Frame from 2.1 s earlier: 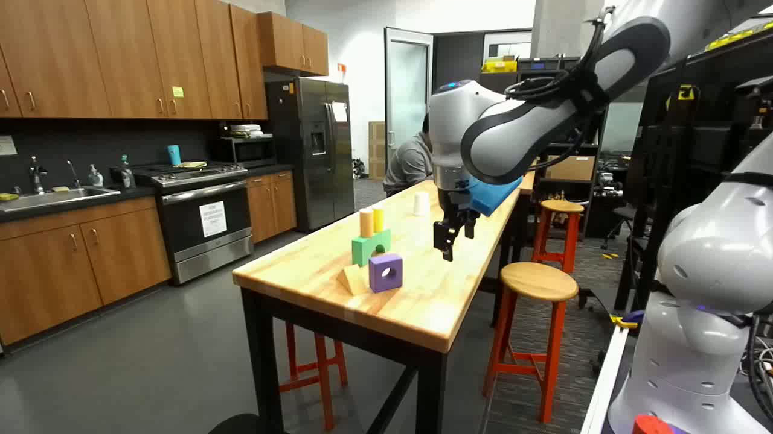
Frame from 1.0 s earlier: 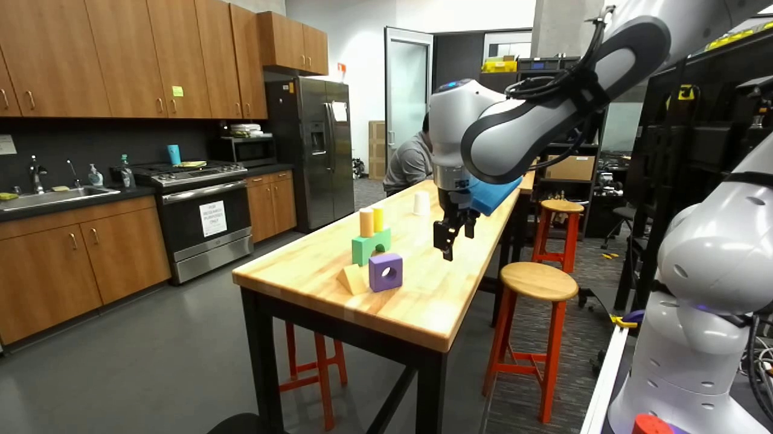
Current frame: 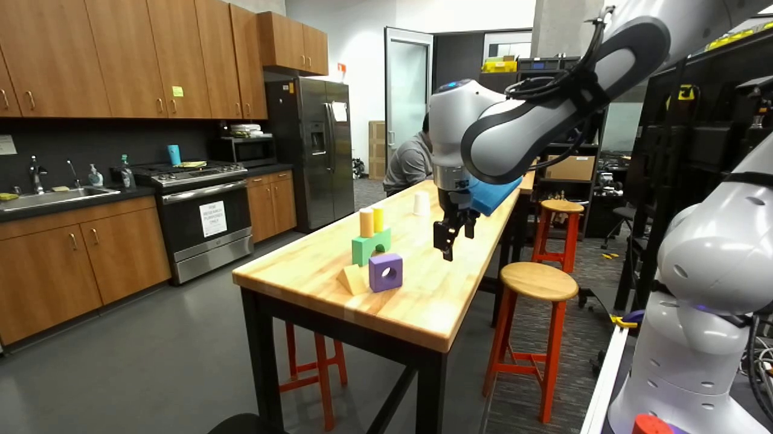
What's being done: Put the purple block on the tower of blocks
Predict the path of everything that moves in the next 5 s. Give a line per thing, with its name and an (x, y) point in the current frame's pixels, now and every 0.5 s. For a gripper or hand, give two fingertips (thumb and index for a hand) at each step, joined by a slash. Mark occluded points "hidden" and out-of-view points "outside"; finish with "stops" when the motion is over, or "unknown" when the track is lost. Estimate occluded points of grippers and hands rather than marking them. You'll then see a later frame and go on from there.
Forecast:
gripper: (467, 240)/(448, 261) (467, 240)/(448, 261) (463, 240)/(444, 260) (447, 237)/(430, 261) (434, 234)/(419, 259) (421, 233)/(411, 260) (413, 236)/(411, 264) (404, 243)/(405, 271) (400, 243)/(398, 271) (409, 247)/(398, 274) (407, 252)/(389, 276)

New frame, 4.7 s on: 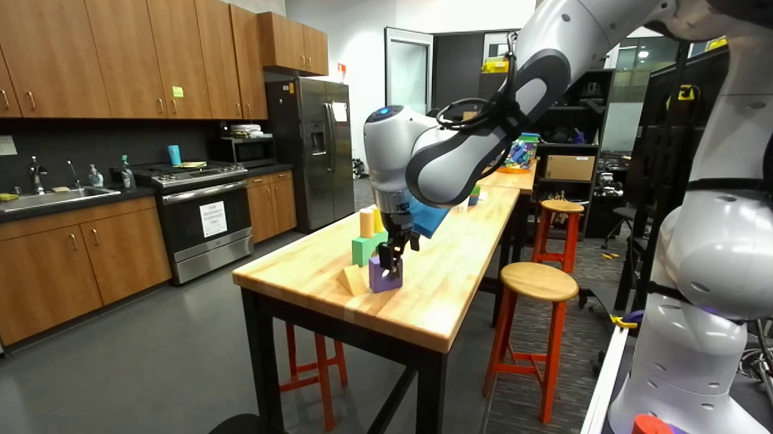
gripper: (413, 252)/(396, 276) (397, 251)/(384, 277) (391, 249)/(392, 276) (395, 243)/(403, 269) (394, 243)/(403, 269) (391, 251)/(399, 277) (386, 256)/(390, 281) (379, 251)/(381, 275) stops

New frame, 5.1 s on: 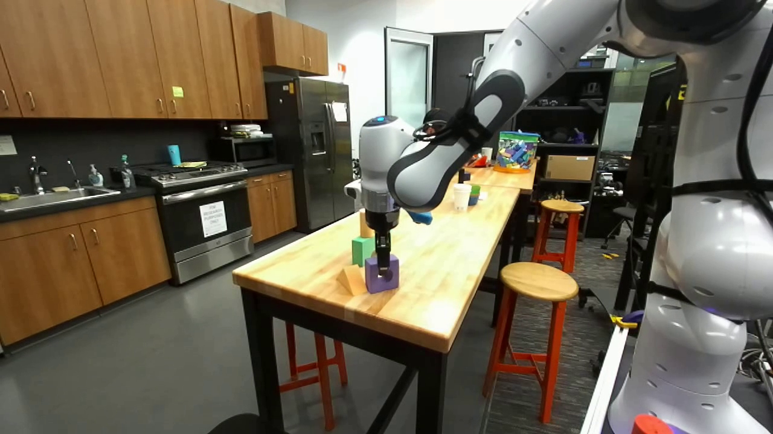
purple block with round hole: (382, 274) (383, 271) (388, 254) (376, 230) (363, 226) (362, 223) (365, 219) (364, 217) (361, 211) stops
smartphone: (476, 159) (476, 159) (476, 159) (476, 158) (472, 154) hidden hidden hidden (273, 130) (197, 146) (147, 169)
apple core: hidden hidden hidden hidden hidden hidden hidden (330, 177) (293, 197) (225, 217) (129, 240)
hand on the left: outside outside outside outside outside outside outside (335, 177)/(326, 181) (291, 194)/(293, 202) (222, 212)/(226, 220) (134, 234)/(126, 244)
hand on the right: outside outside (472, 156)/(478, 159) (471, 155)/(477, 158) (467, 152)/(472, 156) outside outside outside (280, 130)/(273, 137) (207, 143)/(199, 152) (159, 165)/(145, 175)
gripper: (382, 254)/(383, 275) (384, 266)/(384, 276) (390, 248)/(390, 258) (383, 215)/(383, 225) (361, 223)/(364, 234) (358, 211)/(364, 222) (363, 210)/(369, 220) (361, 210)/(368, 219) (360, 204)/(365, 213) stops

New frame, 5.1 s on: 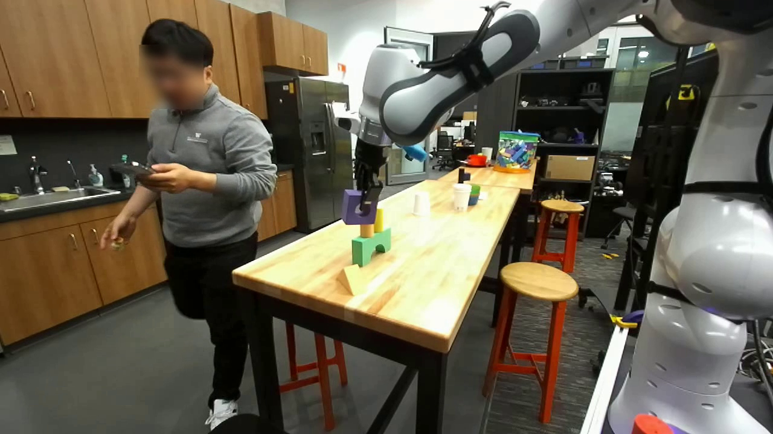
purple block with round hole: (360, 207) (360, 207) (360, 207) (360, 207) (356, 208) (367, 193) (369, 188) (367, 187) (368, 168) (365, 164) (361, 163)
smartphone: (140, 172) (180, 167) (232, 154) (193, 138) hidden hidden hidden hidden (23, 139) hidden hidden
apple core: (116, 244) (83, 318) (182, 393) hidden hidden hidden hidden hidden hidden hidden hidden
hand on the left: (122, 237)/(112, 247) (97, 309)/(73, 329) (182, 369)/(180, 406) (201, 321)/(192, 337) (225, 258)/(222, 274) (224, 222)/(235, 231) outside outside outside outside outside
hand on the right: (152, 168)/(138, 178) (197, 160)/(167, 178) (228, 148)/(237, 158) (185, 133)/(197, 142) outside outside outside outside (29, 137)/(22, 143) outside outside
gripper: (359, 202)/(363, 211) (359, 202)/(363, 211) (359, 202)/(363, 211) (359, 202)/(363, 211) (355, 203)/(360, 212) (361, 189)/(369, 197) (374, 182)/(385, 188) (361, 185)/(373, 190) (362, 163)/(374, 167) (360, 159)/(371, 164) (357, 159)/(367, 164)

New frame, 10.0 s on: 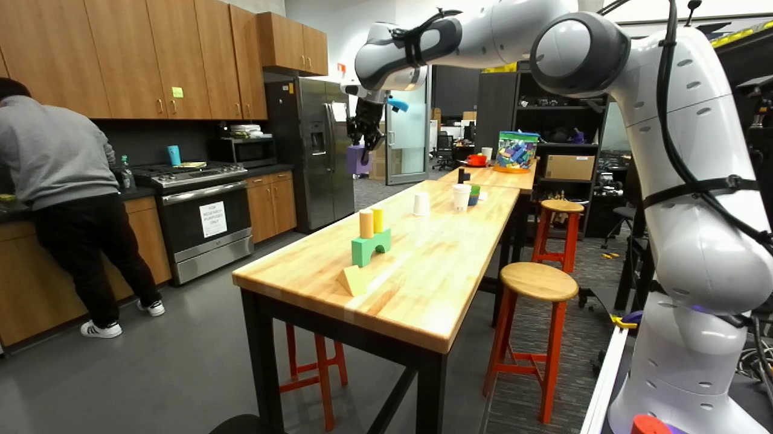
purple block with round hole: (359, 159) (360, 163) (364, 167) (371, 170) (374, 178) (375, 182) (373, 184) (371, 186) stops
gripper: (355, 154)/(364, 160) (356, 157)/(365, 163) (361, 161)/(370, 166) (367, 164)/(377, 169) (370, 175)/(380, 179) (371, 178)/(381, 182) (368, 180)/(378, 184) (366, 181)/(376, 186) stops

